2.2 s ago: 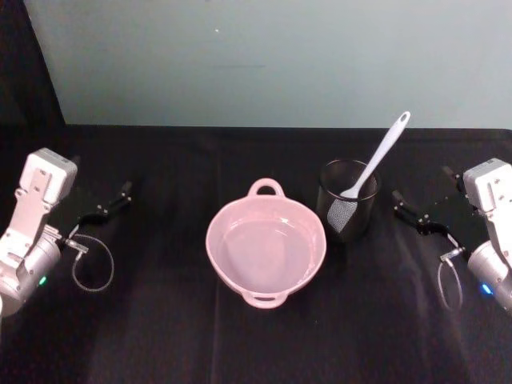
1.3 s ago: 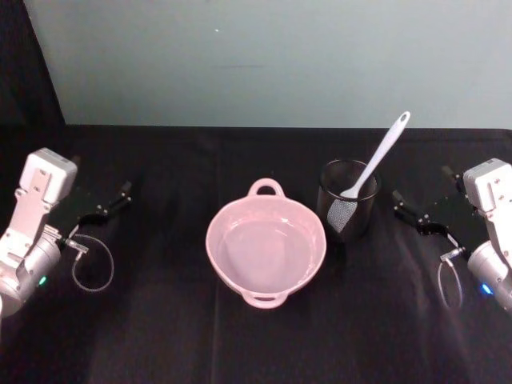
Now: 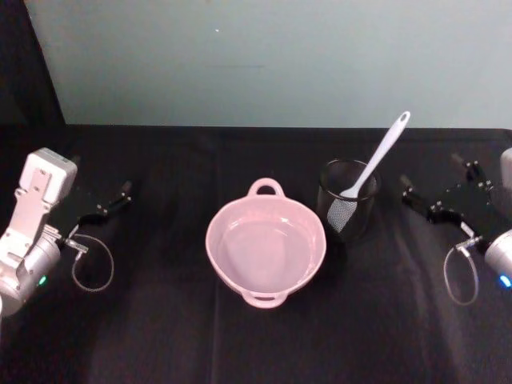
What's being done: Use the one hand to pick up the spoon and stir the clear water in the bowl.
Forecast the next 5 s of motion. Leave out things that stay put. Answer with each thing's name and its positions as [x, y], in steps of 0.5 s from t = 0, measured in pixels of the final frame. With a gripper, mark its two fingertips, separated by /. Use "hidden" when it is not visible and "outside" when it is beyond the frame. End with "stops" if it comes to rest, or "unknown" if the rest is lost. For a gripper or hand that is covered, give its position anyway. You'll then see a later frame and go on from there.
white silicone spoon: [367, 173] [367, 173] [367, 173] [367, 173] [367, 173] [367, 173] [367, 173] [366, 173] [371, 161] [384, 123] [369, 92]
robot's right gripper: [403, 183]/[451, 160] [402, 154]/[443, 151] [383, 141]/[419, 151] [363, 134]/[399, 145] [361, 130]/[397, 142] [365, 132]/[400, 144] [369, 133]/[394, 142] [379, 137]/[387, 140] [384, 132]/[389, 133] [402, 84]/[408, 83] [390, 39]/[397, 38]

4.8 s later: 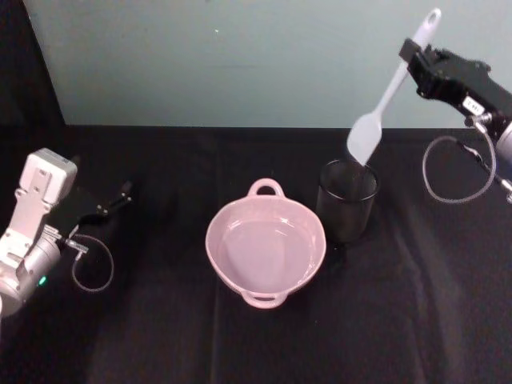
white silicone spoon: [390, 92] [337, 107] [290, 169] [274, 199] [258, 211] [247, 212] [260, 195] [279, 202] [263, 225] [250, 223] [272, 199]
robot's right gripper: [405, 48]/[412, 47] [340, 66]/[346, 63] [288, 139]/[294, 134] [271, 172]/[276, 167] [254, 186]/[259, 181] [240, 188]/[245, 183] [252, 166]/[258, 162] [279, 173]/[284, 169] [260, 204]/[265, 199] [230, 190]/[236, 185] [256, 159]/[262, 156]

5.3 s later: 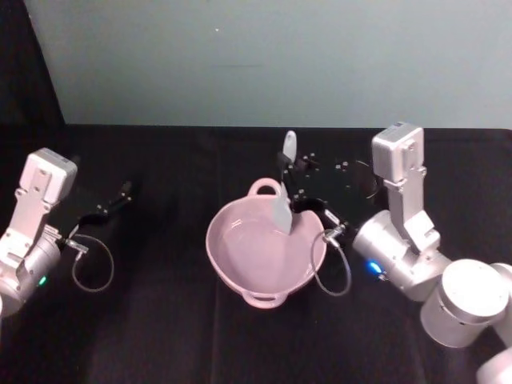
white silicone spoon: [285, 185] [273, 215] [248, 215] [247, 210] [259, 215] [270, 221] [271, 208] [269, 191] [287, 186] [280, 211] [261, 222]
robot's right gripper: [280, 159]/[287, 155] [273, 193]/[279, 189] [239, 191]/[244, 187] [246, 157]/[252, 154] [280, 151]/[286, 147] [273, 184]/[279, 181] [242, 188]/[248, 185] [250, 159]/[257, 156] [283, 151]/[290, 148] [283, 180]/[289, 176] [250, 191]/[256, 187]

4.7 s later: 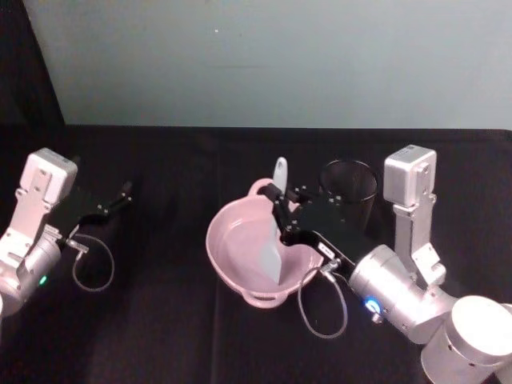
white silicone spoon: [274, 224] [252, 221] [270, 198] [290, 201] [303, 202] [315, 206] [328, 183] [345, 147] [382, 128] [388, 131] [386, 143]
robot's right gripper: [268, 190]/[274, 187] [243, 185]/[249, 182] [260, 162]/[266, 160] [282, 164]/[289, 162] [297, 161]/[304, 158] [314, 169]/[320, 166] [331, 171]/[337, 169] [358, 109]/[365, 108] [407, 89]/[413, 91] [414, 95]/[419, 97] [407, 113]/[413, 116]

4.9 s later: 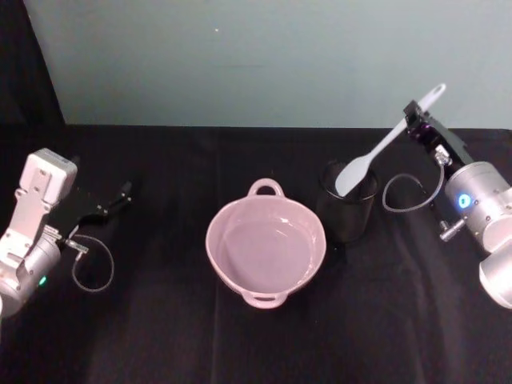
white silicone spoon: [387, 140] [381, 153] [375, 166] [369, 178] stops
robot's right gripper: [410, 108]/[415, 111] [401, 128]/[406, 131] [399, 137]/[405, 140] [397, 135]/[407, 140] [387, 129]/[415, 142] [400, 139]/[443, 153] [437, 158]/[486, 159] [449, 180]/[500, 178] stops

